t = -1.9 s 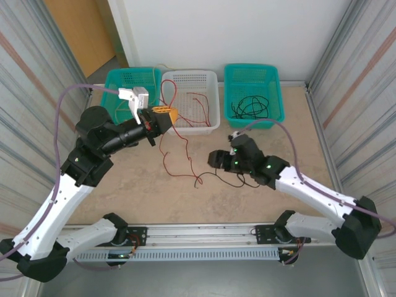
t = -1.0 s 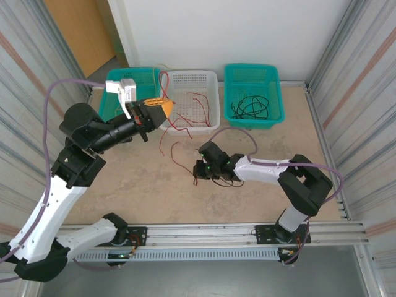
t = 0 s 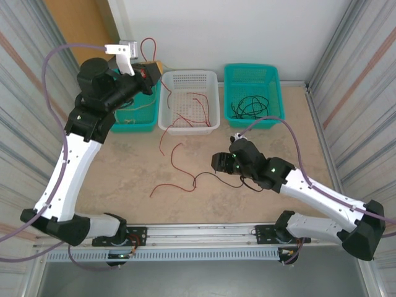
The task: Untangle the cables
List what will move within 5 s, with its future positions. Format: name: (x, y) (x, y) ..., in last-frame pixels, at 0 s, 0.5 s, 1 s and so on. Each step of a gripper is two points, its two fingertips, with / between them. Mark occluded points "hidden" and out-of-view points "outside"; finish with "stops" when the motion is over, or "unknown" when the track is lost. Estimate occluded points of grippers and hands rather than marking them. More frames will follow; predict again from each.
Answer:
red cable: (156, 69) (163, 69) (172, 76) (185, 108) (187, 114) stops
black cable: (219, 177) (219, 177) (219, 177) (219, 177) (219, 177) (219, 177) (219, 177) (219, 177) (217, 176) (208, 170) (199, 156)
robot's left gripper: (160, 64)/(160, 64) (165, 61)/(166, 61) (173, 63)/(174, 62) (169, 73)/(183, 70) (165, 118)/(177, 118) (177, 160)/(187, 163) (176, 167)/(186, 169) (175, 166)/(184, 168) (165, 160)/(175, 161) (171, 157)/(183, 159) (189, 149)/(200, 154)
robot's right gripper: (215, 159)/(228, 160) (218, 159)/(232, 160) (221, 157)/(234, 158) (226, 156)/(240, 158) (224, 157)/(238, 160) (216, 161)/(229, 164) (214, 169)/(225, 171) (210, 166)/(217, 167) (214, 167)/(214, 167) (205, 157)/(205, 157) (198, 141)/(198, 141)

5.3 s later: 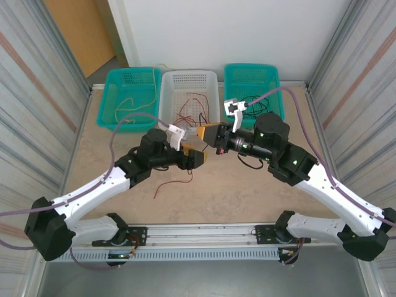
black cable: (199, 145) (204, 136) (216, 127) (208, 131) (202, 133) (201, 130) (208, 148) (213, 162) (213, 162) (213, 162) (217, 154)
robot's left gripper: (196, 150)/(206, 156) (204, 158)/(205, 158) (200, 163)/(200, 164) (198, 149)/(198, 150) (197, 146)/(198, 147) (199, 149)/(199, 149) (198, 150)/(202, 154) (192, 149)/(200, 155) (172, 154)/(182, 157) (169, 161)/(178, 162) (160, 168)/(170, 168)
robot's right gripper: (199, 128)/(199, 128) (219, 110)/(219, 110) (253, 102)/(259, 107) (218, 129)/(231, 129) (200, 130)/(214, 128) (210, 113)/(211, 113) (211, 111)/(211, 111) (216, 107)/(218, 107) (208, 163)/(218, 163) (207, 178)/(213, 178) (209, 167)/(209, 167)

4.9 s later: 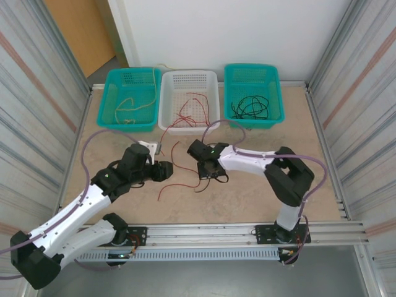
red cable: (181, 174) (181, 174) (181, 174) (181, 174) (183, 173) (191, 168) (199, 162) (205, 152) (199, 124) (204, 117) (205, 114)
black cable: (213, 162) (231, 120) (255, 78) (246, 97) stops
robot's left gripper: (162, 166)/(172, 167) (160, 172)/(168, 172) (159, 175)/(166, 175) (159, 176)/(168, 176) (163, 186)/(172, 187) (160, 190)/(167, 191) (173, 184)/(174, 184) (182, 156)/(182, 156) (180, 137)/(180, 137) (183, 127)/(184, 127) (184, 125)/(184, 125)
robot's right gripper: (209, 173)/(209, 173) (223, 113)/(223, 113) (259, 76)/(259, 76) (246, 91)/(256, 94) (225, 148)/(235, 147) (230, 157)/(240, 158) (229, 156)/(238, 157) (226, 148)/(237, 149) (218, 147)/(232, 146) (205, 139)/(217, 138) (206, 130)/(215, 129)

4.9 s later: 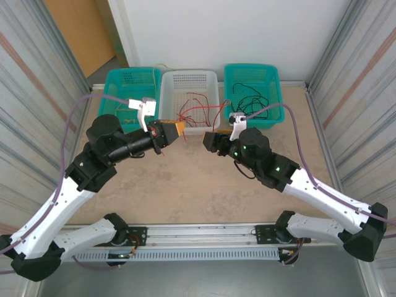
red cable: (206, 114) (203, 114) (202, 121) (195, 101) (190, 86) (189, 96) (191, 119) stops
robot's left gripper: (184, 125)/(184, 125) (182, 122)/(182, 122) (177, 110)/(177, 110) (179, 89)/(180, 89) (177, 64)/(178, 64) (174, 61)/(175, 61) (159, 74)/(181, 73) (120, 112)/(146, 111) (100, 152)/(122, 148) (105, 147)/(126, 142) (116, 139)/(137, 138)
robot's right gripper: (205, 133)/(217, 132) (212, 128)/(212, 128) (221, 134)/(221, 134) (229, 137)/(241, 137) (246, 150)/(260, 151) (246, 151)/(260, 152) (250, 151)/(265, 152) (254, 136)/(280, 139) (291, 148)/(313, 159) (271, 143)/(293, 148) (269, 137)/(290, 140)

